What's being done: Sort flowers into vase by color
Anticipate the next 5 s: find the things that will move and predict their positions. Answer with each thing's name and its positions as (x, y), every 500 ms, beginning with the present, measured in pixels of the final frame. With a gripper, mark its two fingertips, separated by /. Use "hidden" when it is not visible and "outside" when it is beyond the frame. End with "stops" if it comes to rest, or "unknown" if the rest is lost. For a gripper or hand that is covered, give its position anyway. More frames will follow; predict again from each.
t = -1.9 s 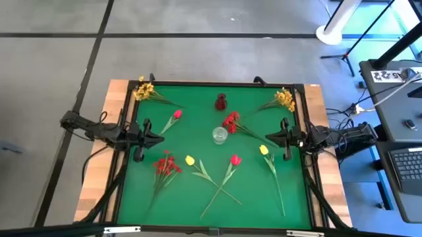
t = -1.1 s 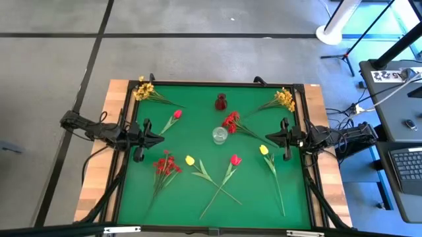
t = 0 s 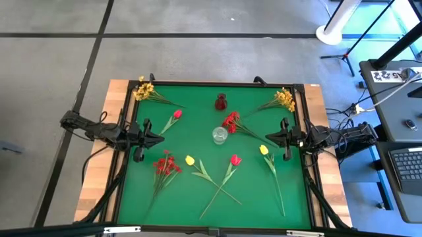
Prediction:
robot's right gripper: (265, 137)/(265, 137) (265, 137)/(265, 137) (265, 137)/(265, 137) (265, 137)/(265, 137) (265, 137)/(265, 137) (265, 137)/(265, 137) (266, 137)/(266, 137) (278, 123)/(278, 123) (269, 125)/(269, 123) (258, 133)/(262, 124) (254, 134)/(258, 125)

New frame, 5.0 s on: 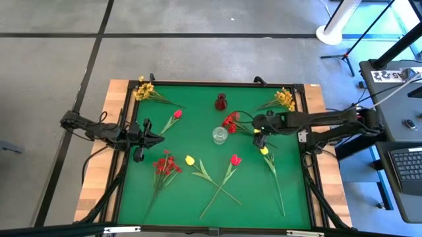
red flower bunch: (241, 128) (241, 128) (242, 128) (242, 128) (243, 124) (243, 107) (235, 107) (228, 107) (229, 107) (235, 109) (228, 111)
robot's right gripper: (254, 134)/(258, 125) (250, 134)/(255, 125) (250, 135)/(254, 127) (251, 133)/(252, 131) (252, 131)/(252, 131) (250, 116)/(250, 116) (243, 105)/(243, 105) (234, 111)/(234, 111) (222, 118)/(222, 118) (230, 118)/(230, 118) (225, 120)/(225, 120)

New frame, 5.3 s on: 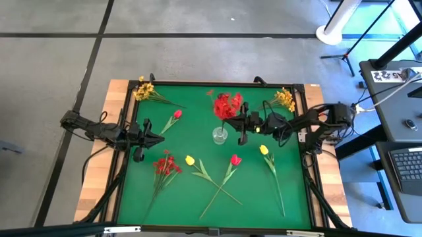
red tulip: (225, 179) (225, 179) (225, 179) (225, 179) (225, 179) (225, 179) (225, 179) (225, 179) (224, 179) (221, 177) (220, 164)
robot's right gripper: (224, 118)/(224, 118) (222, 121)/(222, 118) (220, 129)/(222, 120) (229, 131)/(230, 122) (239, 156)/(239, 148) (243, 175)/(243, 166) (236, 181)/(240, 174) (226, 179)/(233, 176) (225, 175)/(231, 173) (228, 174)/(228, 174) (222, 162)/(222, 162)

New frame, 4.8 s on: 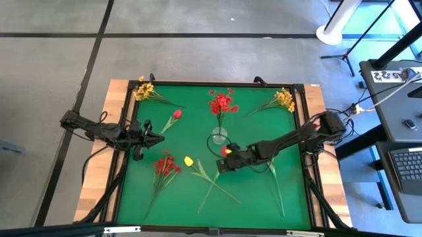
red tulip: (218, 173) (223, 150) (226, 133) (229, 115) (229, 109) (223, 115) (218, 115) (215, 110) stops
robot's left gripper: (164, 139)/(164, 140) (164, 139)/(164, 140) (164, 139)/(164, 139) (163, 138)/(163, 138) (163, 138)/(163, 138) (163, 138)/(163, 138) (163, 136)/(163, 137) (161, 129)/(161, 132) (156, 149)/(159, 153) (153, 137)/(158, 141) (162, 127)/(165, 131)
robot's right gripper: (221, 168)/(221, 168) (226, 147)/(226, 147) (233, 119)/(233, 119) (234, 109)/(234, 109) (233, 106)/(233, 106) (225, 117)/(225, 117) (222, 128)/(225, 119) (227, 135)/(231, 118) (235, 135)/(239, 119) stops

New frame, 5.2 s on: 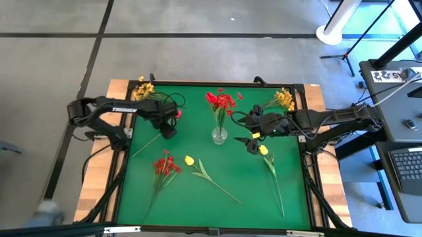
red tulip: (164, 129) (161, 129) (162, 112) (179, 103) (200, 106) (213, 102) (216, 113) (218, 126) (222, 133) (224, 138) (224, 138)
robot's left gripper: (162, 127)/(166, 131) (163, 130)/(164, 131) (163, 111)/(163, 111) (177, 116)/(177, 116) (207, 116)/(207, 116) (217, 107)/(217, 107) (220, 116)/(220, 117) (216, 125)/(218, 131) (202, 125)/(205, 133) (168, 160)/(172, 167) (150, 186)/(156, 191)
robot's right gripper: (235, 138)/(238, 122) (235, 138)/(238, 122) (249, 135)/(252, 118) (250, 135)/(254, 118) (246, 143)/(248, 125) stops

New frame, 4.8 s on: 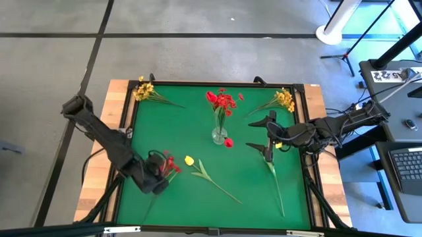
red flower bunch: (163, 176) (163, 176) (163, 176) (166, 173) (180, 157) (201, 131) (222, 105) (214, 100) (211, 103) (214, 108) (217, 109)
robot's left gripper: (155, 178)/(161, 184) (150, 192)/(158, 196) (149, 193)/(157, 196) (153, 191)/(156, 193) (174, 174)/(174, 174) (201, 143)/(201, 143) (218, 121)/(218, 121) (215, 114)/(215, 114) (214, 115)/(214, 115) (218, 121)/(218, 122) (219, 120)/(219, 121)

